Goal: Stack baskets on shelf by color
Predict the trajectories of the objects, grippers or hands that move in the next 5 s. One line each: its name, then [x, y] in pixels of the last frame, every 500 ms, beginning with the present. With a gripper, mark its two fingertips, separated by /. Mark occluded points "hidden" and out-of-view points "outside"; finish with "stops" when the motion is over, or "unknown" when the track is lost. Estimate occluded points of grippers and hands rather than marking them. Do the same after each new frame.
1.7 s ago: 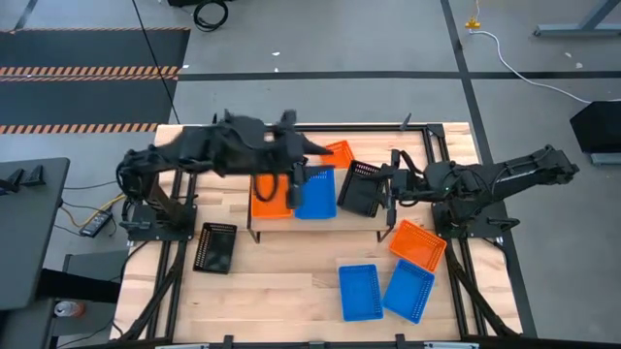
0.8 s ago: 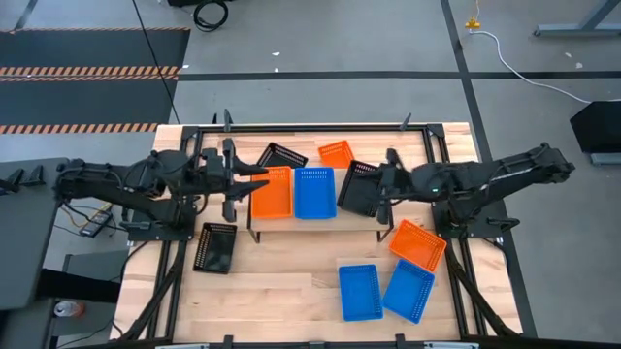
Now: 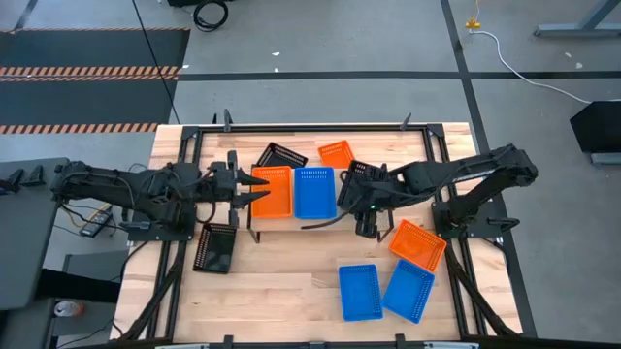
robot's right gripper: [350, 213]/[352, 200] [354, 217]/[356, 204] [355, 216]/[357, 208] [362, 218]/[363, 217] [365, 219]/[365, 218] [365, 219]/[365, 216] [357, 237]/[357, 226] [370, 297]/[367, 285] [370, 327]/[368, 315] [370, 332]/[368, 317] [368, 320]/[367, 309]

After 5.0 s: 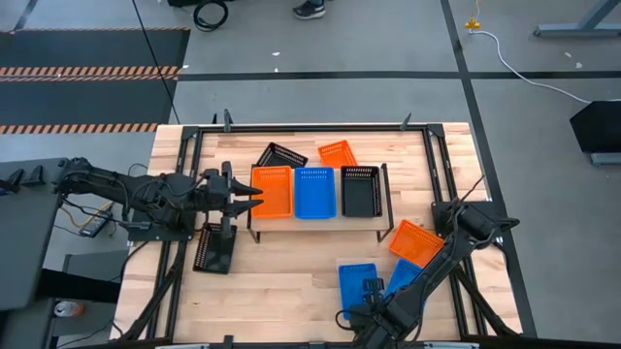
blue plastic basket: [360, 291] [347, 292] [334, 294] [312, 270] [307, 220] [310, 193] [313, 187] [315, 184] [315, 187] stops
robot's right gripper: [368, 320]/[367, 309] [368, 313]/[368, 313] [346, 320]/[346, 319] [325, 304]/[325, 304] [309, 248]/[309, 248] [318, 211]/[318, 211] [322, 212]/[322, 211] [322, 212]/[322, 207] [325, 223]/[325, 216] [336, 260]/[337, 252] [356, 288]/[357, 280]

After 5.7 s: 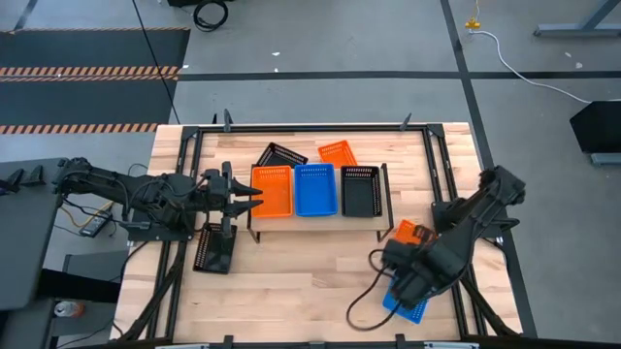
orange plastic basket: [417, 244] [417, 244] [417, 244] [417, 244] [420, 243] [422, 243] [425, 247] [402, 269] [367, 287] [337, 287] [331, 273]
robot's right gripper: [401, 268]/[404, 261] [408, 261]/[412, 255] [404, 257]/[408, 251] [396, 257]/[401, 248] [395, 258]/[400, 250] [408, 253]/[408, 252] [415, 258]/[415, 257] [396, 287]/[396, 286] [370, 311]/[369, 310] [348, 306]/[347, 305] [340, 292]/[337, 290]

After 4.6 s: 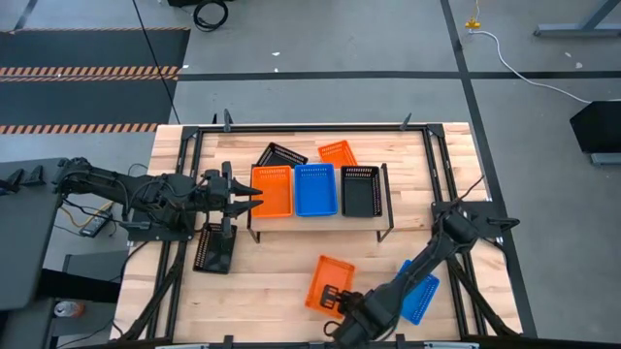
orange plastic basket: [331, 286] [331, 269] [331, 269] [331, 269] [331, 266] [329, 263] [321, 263] [315, 261] [312, 256] stops
robot's left gripper: [263, 192]/[264, 201] [263, 192]/[264, 201] [263, 192]/[264, 201] [263, 193]/[264, 201] [263, 193]/[264, 201] [263, 193]/[264, 201] [263, 193]/[264, 201] [263, 201]/[262, 210] [281, 255]/[278, 266] [307, 275]/[305, 284] [301, 273]/[299, 285]
robot's right gripper: [344, 302]/[343, 302] [340, 293]/[335, 289] [330, 303]/[325, 284] [316, 299]/[321, 283] [320, 294]/[324, 279] [325, 296]/[324, 280] [320, 297]/[319, 290] [309, 285]/[308, 279] [335, 304]/[332, 288] [385, 290]/[386, 274] [394, 289]/[395, 274]

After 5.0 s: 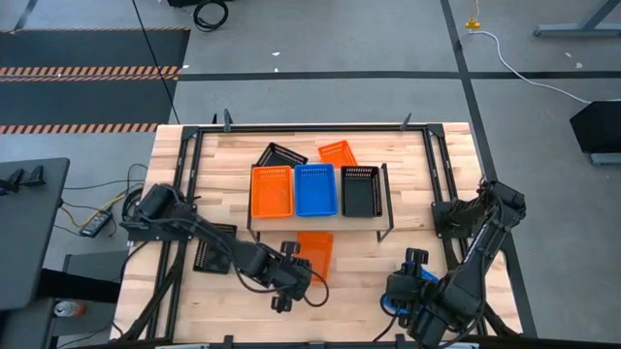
orange plastic basket: [312, 256] [307, 262] [302, 267] [289, 244] [270, 201] [266, 184] [270, 187] stops
robot's left gripper: [301, 273]/[299, 285] [301, 273]/[299, 285] [297, 292]/[297, 292] [287, 285]/[287, 285] [262, 218]/[262, 218] [270, 209]/[270, 209] [270, 209]/[270, 212] [259, 212]/[260, 220] [220, 256]/[220, 264] [212, 268]/[213, 283] [214, 269]/[215, 282]

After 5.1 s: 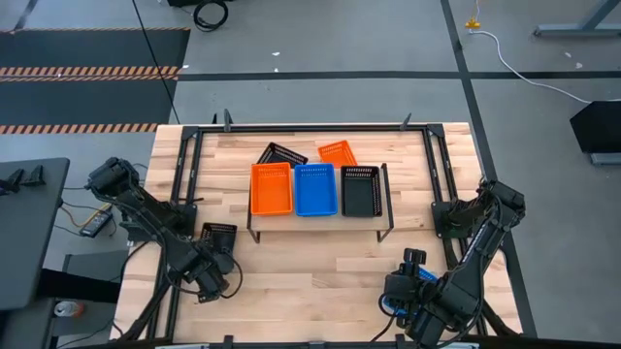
black plastic basket: [215, 248] [237, 272] [258, 296] [277, 317] [288, 324] [297, 321] [308, 319] [311, 304] [318, 260] [335, 207] [356, 186]
robot's left gripper: [213, 270]/[214, 280] [212, 285]/[212, 285] [237, 320]/[237, 320] [253, 327]/[252, 327] [261, 332]/[261, 332] [274, 323]/[273, 323] [283, 323]/[280, 324] [290, 293]/[277, 304] [288, 253]/[277, 270] [285, 226]/[280, 243] [277, 218]/[275, 233]
robot's right gripper: [391, 290]/[393, 274] [391, 289]/[393, 274] [388, 293]/[386, 277] [344, 325]/[338, 309] [334, 329]/[323, 314] [333, 336]/[321, 322] [332, 333]/[331, 333] [333, 328]/[332, 328] [328, 291]/[327, 291] [341, 218]/[341, 217] [356, 205]/[356, 205]

